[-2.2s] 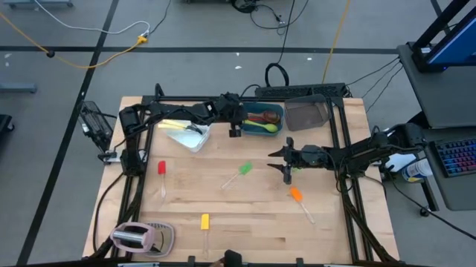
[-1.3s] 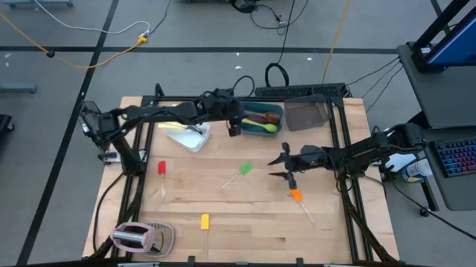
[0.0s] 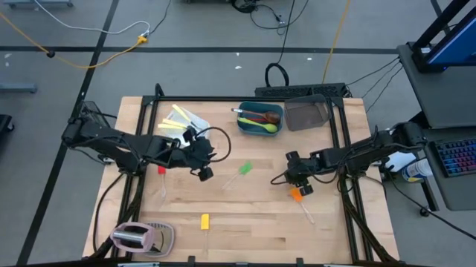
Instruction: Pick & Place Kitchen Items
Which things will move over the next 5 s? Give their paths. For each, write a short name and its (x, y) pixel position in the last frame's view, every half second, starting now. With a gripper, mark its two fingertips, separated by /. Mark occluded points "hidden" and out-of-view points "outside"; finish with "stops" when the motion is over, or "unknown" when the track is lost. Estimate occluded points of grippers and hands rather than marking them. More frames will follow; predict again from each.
green spatula with clear handle: (291, 177) (291, 177) (291, 177) (291, 177) (291, 177) (291, 176) (291, 176) (293, 171) (298, 149) (303, 126) (307, 113)
robot's left gripper: (215, 148)/(217, 152) (215, 148)/(217, 152) (215, 145)/(217, 150) (214, 139)/(216, 144) stops
robot's right gripper: (288, 181)/(285, 174) (294, 183)/(291, 176) (290, 175)/(290, 175) (283, 173)/(283, 172) (293, 175)/(293, 168) (299, 177)/(299, 170) (301, 176)/(301, 173) (294, 170)/(294, 166) (292, 145)/(293, 141) (304, 117)/(305, 113) (313, 114)/(314, 111)

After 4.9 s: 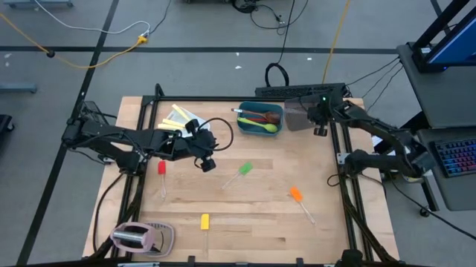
red spatula with clear handle: (162, 179) (162, 179) (162, 179) (162, 179) (162, 179) (162, 179) (162, 179) (162, 179) (166, 179) (173, 179) (180, 179)
robot's left gripper: (216, 138)/(218, 143) (216, 139)/(218, 144) (216, 140)/(218, 144) (216, 140)/(218, 144) (216, 140)/(218, 144) (215, 146)/(218, 150) (200, 155)/(203, 158) (171, 167)/(180, 170) (156, 174)/(166, 176) (160, 178)/(170, 180) (174, 179)/(175, 179)
robot's right gripper: (313, 115)/(314, 111) (315, 116)/(317, 110) (313, 114)/(315, 106) (304, 111)/(309, 104) (286, 139)/(289, 132) (285, 168)/(286, 160) stops

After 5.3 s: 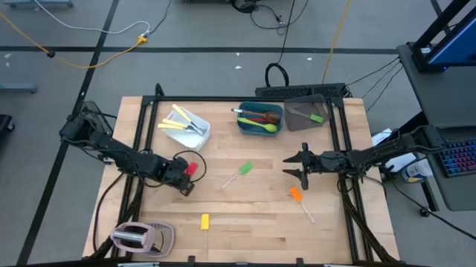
red spatula with clear handle: (184, 179) (193, 179) (194, 178) (195, 178) (197, 177) (196, 178) (199, 179) (198, 180) (197, 181) (199, 179) (201, 178)
robot's left gripper: (184, 181)/(184, 182) (192, 177)/(193, 179) (198, 166)/(202, 173) (198, 167)/(203, 175) (207, 173)/(207, 173) (205, 172)/(207, 174) (203, 167)/(207, 171) (196, 164)/(201, 166) (194, 165)/(203, 169) (191, 164)/(201, 169) (192, 164)/(199, 168)

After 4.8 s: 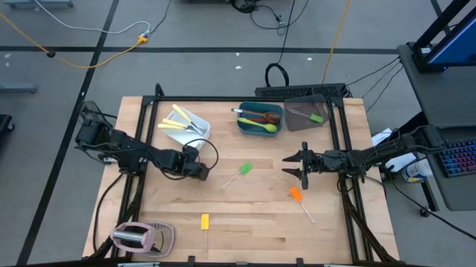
red spatula with clear handle: (201, 178) (201, 178) (211, 173) (224, 166) (234, 160) (236, 156) (237, 155) (250, 145) (268, 132) (293, 119) (300, 118)
robot's left gripper: (193, 164)/(200, 168) (195, 166)/(199, 167) (212, 169)/(212, 169) (239, 152)/(239, 153) (240, 150)/(240, 150) (240, 146)/(240, 146) (240, 145)/(240, 146) (239, 146)/(240, 151) (236, 150)/(238, 154) stops
robot's right gripper: (282, 169)/(282, 160) (282, 169)/(282, 160) (282, 168)/(282, 160) (272, 165)/(272, 157) (241, 156)/(243, 147) (233, 156)/(234, 148) (234, 150)/(234, 148) (235, 152)/(235, 151) (270, 121)/(270, 120) (302, 101)/(303, 100) (302, 109)/(303, 108)

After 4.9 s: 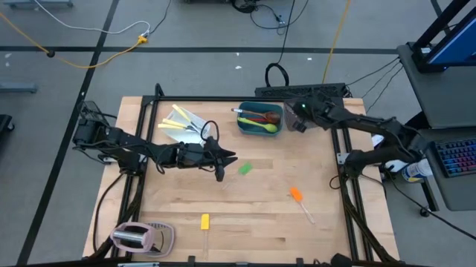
green spatula with clear handle: (237, 175) (237, 175) (237, 175) (237, 175) (237, 175) (237, 175) (241, 172) (250, 163) (259, 155) stops
robot's left gripper: (236, 154)/(237, 158) (236, 154)/(237, 158) (236, 154)/(237, 158) (235, 161)/(237, 166) (246, 161)/(250, 171) (245, 162)/(250, 170) (243, 164)/(245, 167) (248, 161)/(248, 162) (266, 147)/(267, 149) stops
robot's right gripper: (302, 108)/(302, 107) (302, 112)/(304, 109) (301, 108)/(306, 104) (283, 125)/(286, 121) (269, 138)/(271, 133) (270, 140)/(272, 135) (270, 140)/(272, 135) (270, 144)/(271, 140) (271, 153)/(271, 147) (257, 155)/(258, 147) (256, 154)/(257, 147)

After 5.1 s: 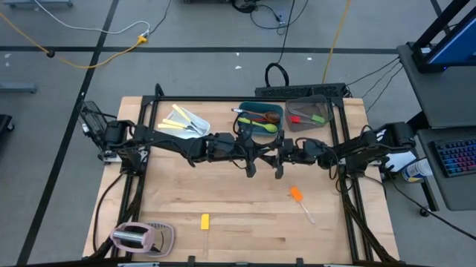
green spatula with clear handle: (261, 154) (260, 154) (257, 157) (254, 157) stops
robot's left gripper: (268, 148)/(269, 149) (267, 148)/(268, 150) (260, 145)/(263, 153) (251, 152)/(254, 161) (245, 154)/(248, 163) (250, 156)/(251, 164) (251, 162)/(251, 163) (251, 162)/(251, 162) (251, 161)/(251, 161) (254, 159)/(254, 159) (254, 159)/(254, 159)

